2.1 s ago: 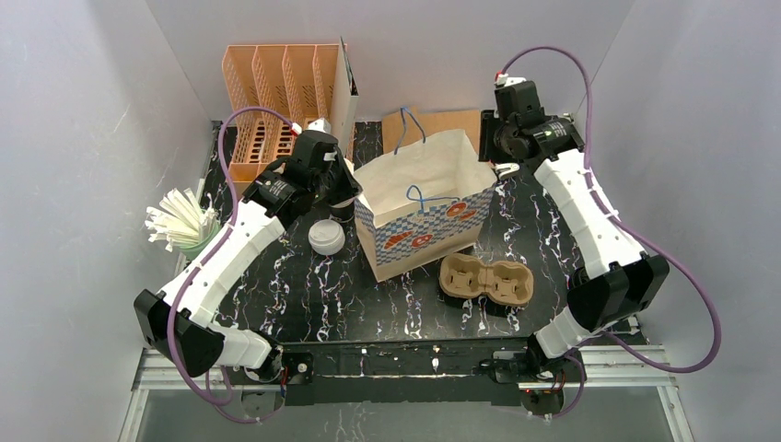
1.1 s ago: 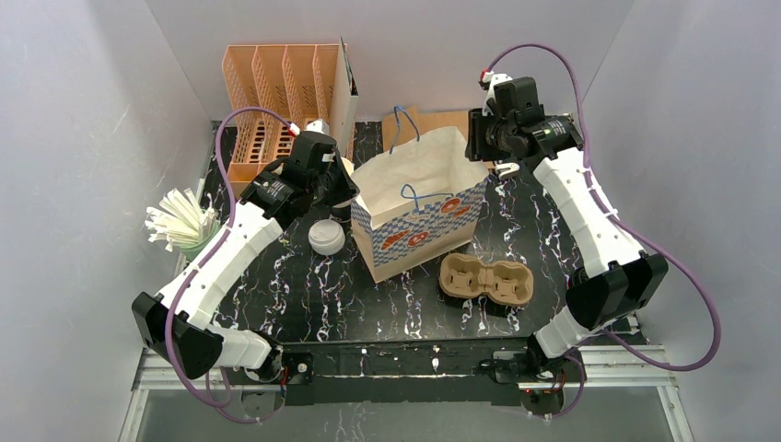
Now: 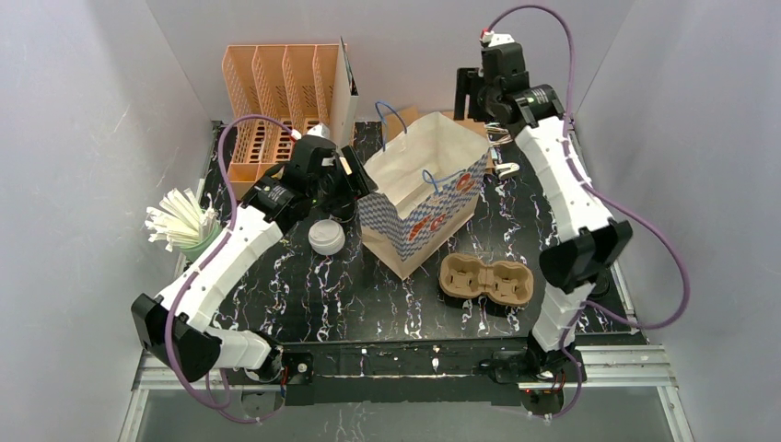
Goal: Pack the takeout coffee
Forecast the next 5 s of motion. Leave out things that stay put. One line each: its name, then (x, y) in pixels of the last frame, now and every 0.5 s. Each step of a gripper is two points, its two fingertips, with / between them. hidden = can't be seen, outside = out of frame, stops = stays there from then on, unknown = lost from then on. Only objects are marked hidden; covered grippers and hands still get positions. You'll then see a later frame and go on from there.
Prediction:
brown pulp cup carrier: (486, 280) (486, 280) (486, 280) (491, 277) (502, 269) (517, 238) stops
robot's left gripper: (349, 197)/(374, 185) (306, 202)/(340, 194) (296, 231)/(330, 224) (292, 236)/(325, 228) (290, 235)/(322, 226) (299, 238)/(327, 228) (322, 254)/(345, 249) (342, 237)/(361, 237) (350, 225)/(375, 229) (381, 237)/(399, 245) (360, 230)/(386, 239)
robot's right gripper: (459, 110)/(490, 110) (502, 188)/(541, 196) (478, 269)/(509, 281) (478, 269)/(502, 280) (502, 253)/(519, 261) (523, 202)/(538, 214) (496, 200)/(509, 209) (481, 207)/(481, 207) (477, 181)/(477, 181) (479, 171)/(479, 171) (506, 160)/(506, 160)

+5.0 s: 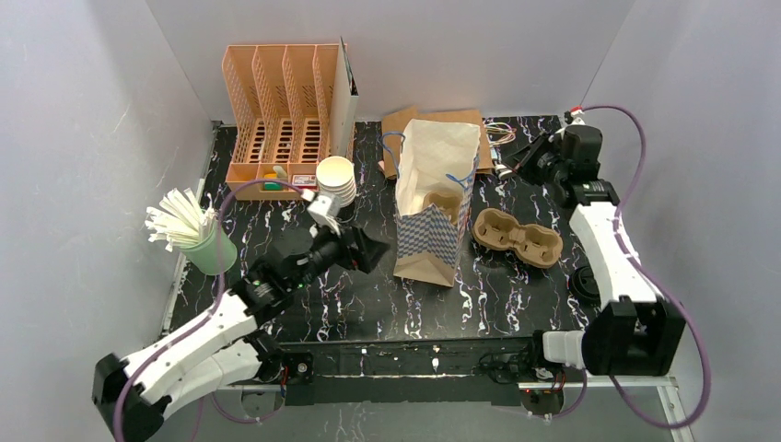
stack of paper cups: (338, 190) (338, 190) (338, 190) (339, 190) (336, 192) (333, 189) (329, 191) (325, 195) stops
single paper cup: (337, 179) (337, 179) (337, 179) (338, 179) (338, 181) (337, 177) (332, 179) (325, 183) (320, 187) stops
robot's left gripper: (363, 233)/(389, 243) (314, 200)/(339, 195) (302, 188)/(320, 183) (312, 181)/(326, 176) (319, 173)/(321, 173) (317, 169)/(319, 168) (320, 171)/(321, 171) (308, 173)/(309, 172) (297, 177)/(302, 173) (269, 178)/(278, 169) (277, 194)/(284, 187)
robot's right gripper: (505, 160)/(505, 160) (512, 179)/(512, 179) (522, 151)/(523, 151) (479, 137)/(479, 137) (399, 158)/(401, 158) (369, 160)/(371, 159) (345, 182)/(349, 179) (327, 191)/(336, 179) (312, 197)/(319, 183) (309, 190)/(314, 180) (305, 199)/(310, 188)

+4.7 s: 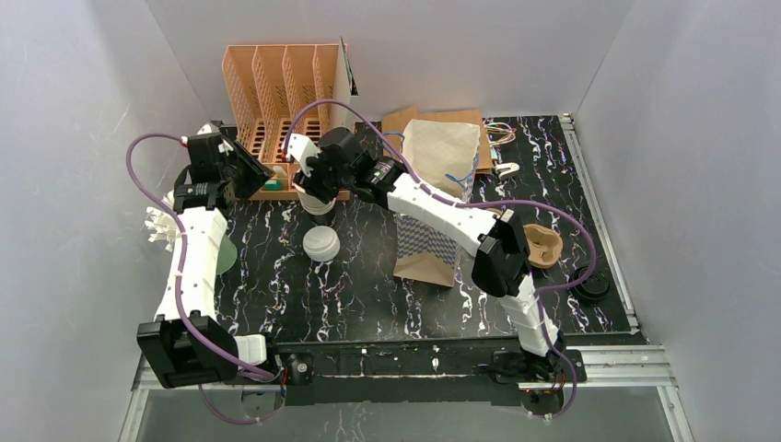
robot's left gripper: (264, 180)/(272, 172) (284, 196)/(291, 189) (293, 197)/(299, 189) (296, 196)/(301, 188) (297, 194)/(302, 187) stops

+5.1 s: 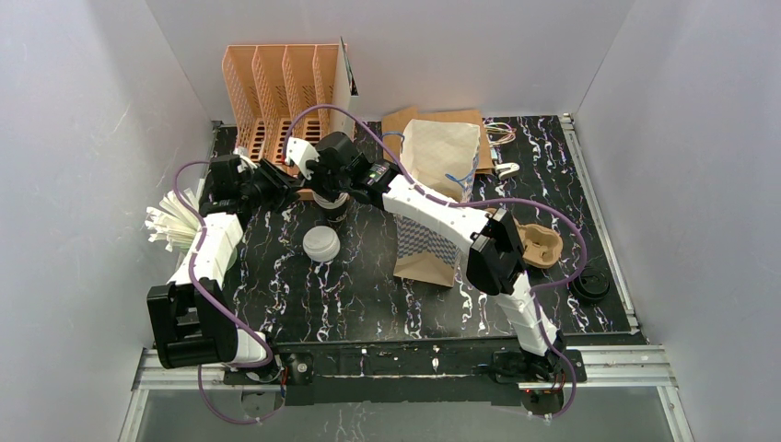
single paper cup: (330, 183) (330, 182) (331, 176) (331, 167) (327, 160) (345, 236) (372, 283) stops
robot's left gripper: (300, 194)/(306, 184) (303, 194)/(309, 184) (305, 193)/(312, 183) (306, 191)/(313, 182) (300, 193)/(312, 182) (281, 199)/(304, 186) (287, 257)/(311, 241) (285, 256)/(310, 239) (291, 256)/(318, 240) (301, 260)/(330, 247) (292, 250)/(325, 238)
robot's right gripper: (314, 187)/(314, 187) (314, 186)/(314, 186) (317, 185)/(317, 185) (314, 162)/(314, 162) (313, 141)/(313, 141) (345, 251)/(345, 251) (364, 289)/(364, 289) (350, 286)/(363, 271) (359, 284)/(389, 260) (424, 292)/(454, 281) (438, 251)/(465, 250)

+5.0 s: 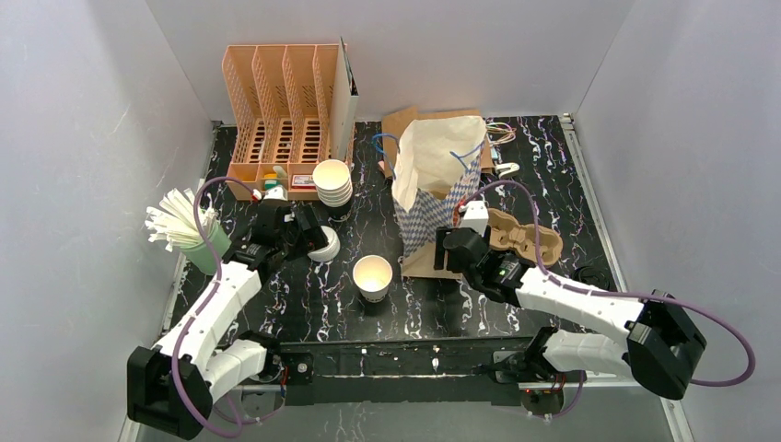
single white lid: (320, 239) (320, 239) (320, 239) (320, 239) (320, 237) (321, 233) (322, 227) (320, 226) (310, 222) (313, 225) (339, 240)
robot's left gripper: (292, 250)/(325, 237) (296, 251)/(330, 241) (301, 250)/(336, 242) (302, 246)/(335, 239) (305, 244)/(333, 237) (303, 236)/(331, 230) (301, 230)/(330, 223) (302, 230)/(330, 223) (290, 225)/(314, 213) (292, 229)/(313, 216) (324, 241)/(347, 236)
robot's right gripper: (438, 250)/(466, 249) (451, 243)/(484, 247) (450, 254)/(482, 253) (449, 256)/(481, 254) (448, 259)/(480, 256) (448, 259)/(480, 256) (447, 260)/(479, 256) (407, 255)/(428, 244) (319, 244)/(335, 233) (317, 226)/(333, 218) (336, 223)/(353, 210)

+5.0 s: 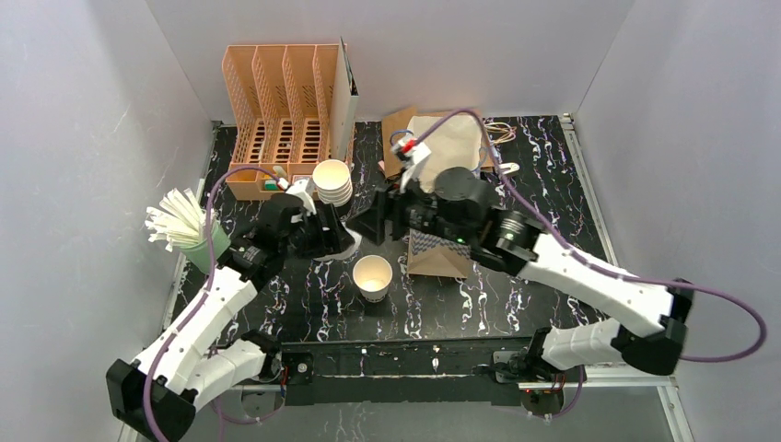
single white lid: (342, 242) (363, 260) (372, 270) stops
robot's left gripper: (328, 244)/(352, 239) (355, 259)/(383, 265) (353, 264)/(382, 272) (354, 265)/(384, 274) (356, 268)/(386, 277) (354, 270)/(384, 279) (351, 270)/(385, 280) (353, 258)/(386, 265) (346, 245)/(368, 247) (348, 257)/(364, 258) (350, 260)/(363, 261)
robot's right gripper: (346, 220)/(363, 206) (407, 246)/(428, 238) (418, 281)/(436, 277) (411, 280)/(427, 277) (411, 280)/(427, 277) (406, 283)/(422, 280) (403, 283)/(420, 280) (396, 272)/(411, 270) (379, 265)/(389, 263) stops

